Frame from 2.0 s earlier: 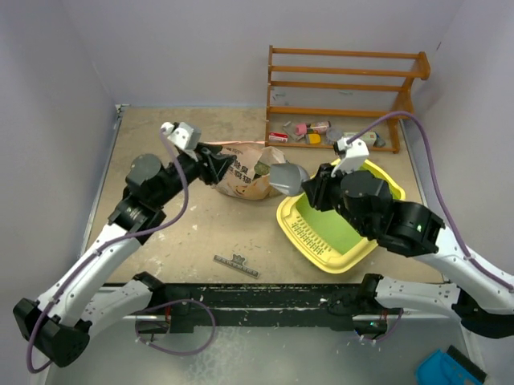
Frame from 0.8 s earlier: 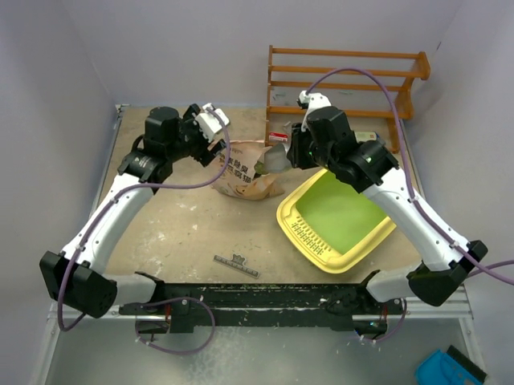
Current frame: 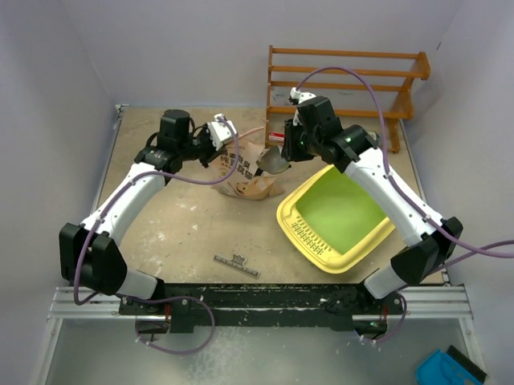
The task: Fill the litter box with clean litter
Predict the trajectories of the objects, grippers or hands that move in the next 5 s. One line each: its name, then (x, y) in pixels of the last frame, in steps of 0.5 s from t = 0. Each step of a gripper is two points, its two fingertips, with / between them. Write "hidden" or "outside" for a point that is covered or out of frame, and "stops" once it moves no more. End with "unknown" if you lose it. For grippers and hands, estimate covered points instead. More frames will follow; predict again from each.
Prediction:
metal scoop: (276, 159) (272, 159) (268, 158) (265, 159) (264, 160) (263, 162) (260, 164) hidden hidden hidden (259, 165)
robot's right gripper: (284, 153)/(290, 152) (278, 154)/(284, 153) (271, 155)/(277, 155) (266, 156)/(272, 155) (263, 157)/(269, 156) (257, 161)/(262, 160) (255, 162)/(260, 161) (252, 164)/(257, 165) (249, 163)/(254, 164) (251, 163)/(255, 164) (256, 158)/(260, 160)

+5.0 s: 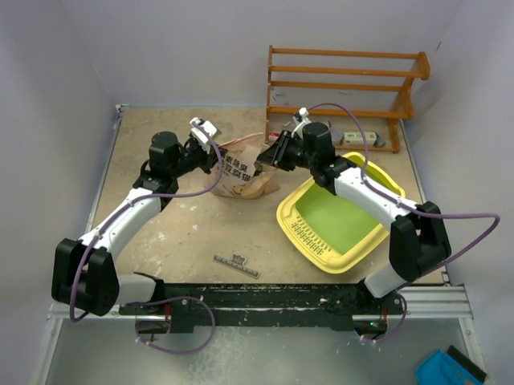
metal scoop: (259, 165) (265, 163) (273, 161) (278, 163) (282, 165) (285, 167) (289, 167) (302, 174) (318, 183) (334, 191) (353, 195)
robot's right gripper: (257, 158)/(261, 160) (270, 159)/(274, 161) (285, 157)/(289, 159) (295, 161)/(298, 163) (300, 166)/(302, 169) (307, 168)/(309, 171) (315, 172)/(317, 175) (322, 174)/(324, 177) (337, 182)/(340, 186) (353, 197)/(355, 201) (370, 200)/(374, 203)

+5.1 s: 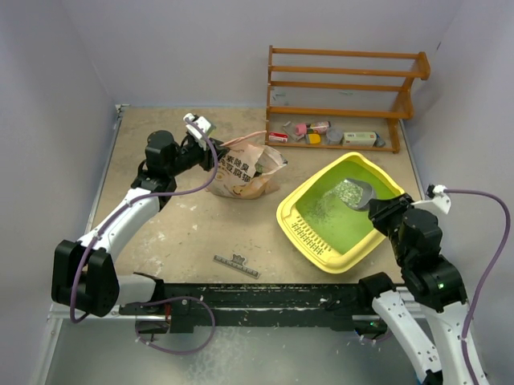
metal scoop: (357, 196) (370, 192) (382, 189) (388, 188) (395, 187) (363, 175) (316, 157) (287, 152) (276, 152) (270, 153) (267, 154)
robot's right gripper: (372, 200)/(377, 203) (387, 196)/(393, 200) (393, 188)/(399, 192) (403, 193)/(410, 196) (405, 185)/(413, 187) (372, 175)/(379, 175) (326, 150)/(332, 150) (302, 143)/(307, 143) (285, 143)/(290, 142) (275, 141)/(280, 139) (266, 145)/(272, 143)

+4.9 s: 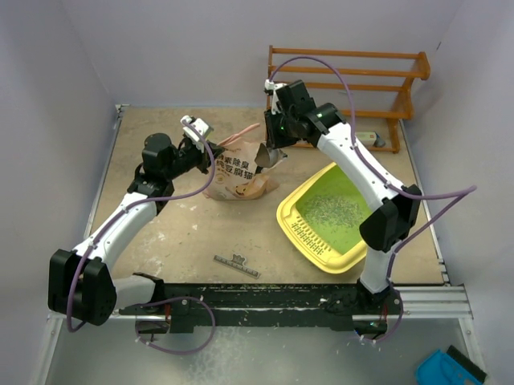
metal scoop: (268, 154) (265, 155) (263, 156) (262, 158) (260, 160) (260, 162) hidden hidden hidden hidden (266, 158)
robot's right gripper: (269, 145)/(275, 143) (262, 146)/(268, 145) (261, 149)/(266, 148) (258, 153)/(263, 151) (255, 158)/(260, 157) (254, 161)/(259, 161) (253, 164)/(257, 165) (252, 164)/(255, 165) (252, 163)/(255, 165) (256, 161)/(259, 162) (269, 156)/(272, 158)

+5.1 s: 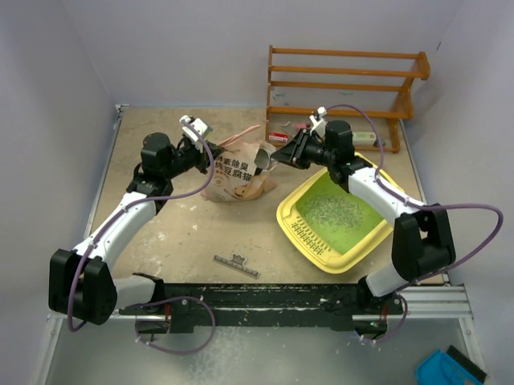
metal scoop: (266, 158) (273, 158) (279, 157) (282, 158) (286, 161) (288, 161) (296, 161) (309, 164) (330, 176) (354, 189) (369, 189)
robot's right gripper: (272, 156)/(275, 158) (286, 157)/(288, 160) (297, 154)/(299, 157) (302, 156)/(304, 159) (309, 159)/(311, 162) (314, 163)/(315, 166) (319, 164)/(321, 167) (331, 171)/(332, 174) (350, 186)/(351, 190) (376, 199)/(378, 202) (385, 199)/(389, 203)

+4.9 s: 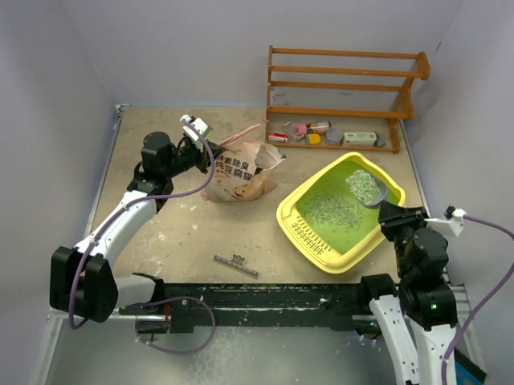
metal scoop: (368, 190) (373, 185) (392, 174) (392, 182) (386, 183) (355, 168) (314, 154) (287, 151) (276, 152) (268, 155) (264, 157)
robot's right gripper: (383, 200)/(386, 205) (385, 190)/(390, 195) (401, 179)/(407, 183) (399, 179)/(406, 182) (393, 183)/(401, 185) (369, 167)/(376, 168) (334, 139)/(340, 139) (299, 142)/(304, 141) (282, 143)/(287, 142) (267, 150)/(272, 149) (263, 153)/(268, 151)

